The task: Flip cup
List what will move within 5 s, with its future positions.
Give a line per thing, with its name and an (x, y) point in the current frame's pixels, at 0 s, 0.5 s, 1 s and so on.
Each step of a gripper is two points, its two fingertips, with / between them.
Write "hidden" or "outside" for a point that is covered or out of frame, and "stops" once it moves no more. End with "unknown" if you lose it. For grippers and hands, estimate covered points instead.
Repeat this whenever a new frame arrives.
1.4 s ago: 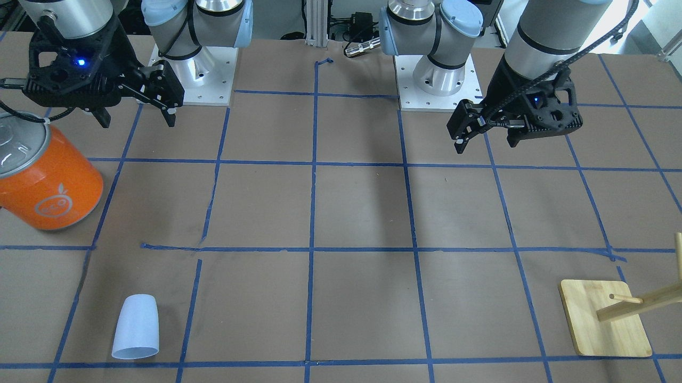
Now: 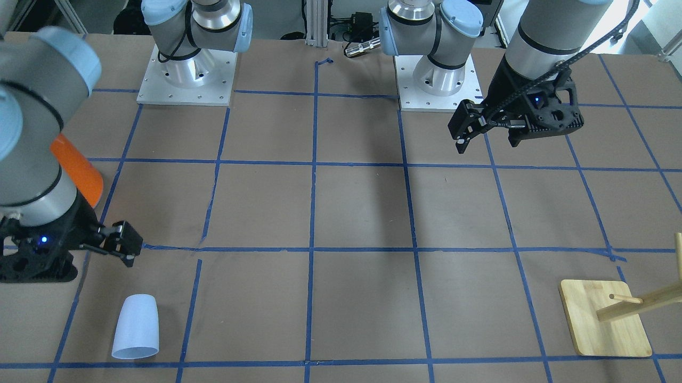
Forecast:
light blue cup: (136, 328) (136, 328) (136, 328) (143, 327) (166, 325) (191, 321) (244, 298) (297, 276) (335, 260) (342, 259) (350, 258)
robot's right gripper: (130, 261)/(72, 263) (138, 318)/(87, 321) (155, 328)/(109, 334) (156, 336)/(111, 343) (153, 338)/(112, 345) (216, 319)/(176, 335) (309, 271)/(281, 297) (337, 248)/(330, 281) (343, 239)/(343, 271) (337, 234)/(341, 267) (334, 227)/(337, 264)

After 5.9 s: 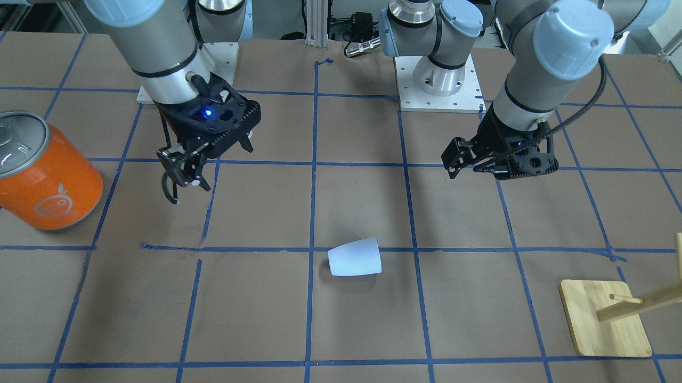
light blue cup: (355, 257) (355, 257) (355, 257) (356, 258) (361, 259) (365, 261) (369, 262) hidden hidden hidden hidden
robot's left gripper: (493, 172)/(451, 177) (437, 220)/(401, 221) (405, 253)/(375, 256) (380, 261)/(352, 264) (372, 259)/(345, 263) (362, 261)/(348, 264) (363, 271)/(361, 272) (385, 282)/(383, 283) (446, 299)/(443, 299) (476, 307)/(473, 307) (476, 313)/(474, 313)
robot's right gripper: (247, 150)/(210, 186) (227, 130)/(175, 152) (197, 118)/(138, 126) (183, 119)/(123, 125) (187, 121)/(129, 125) (188, 122)/(129, 126) (188, 122)/(130, 126) (188, 122)/(129, 126) (188, 123)/(129, 128) stops

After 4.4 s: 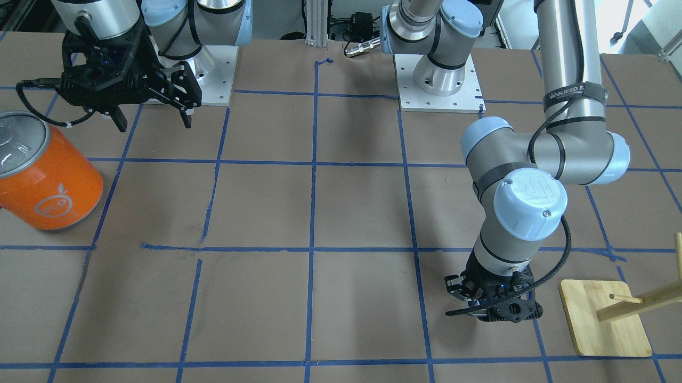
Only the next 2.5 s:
robot's left gripper: (472, 306)/(469, 306) (477, 312)/(474, 312) (476, 316)/(471, 316) (497, 289)/(456, 292) (519, 202)/(467, 205) (510, 159)/(459, 160)

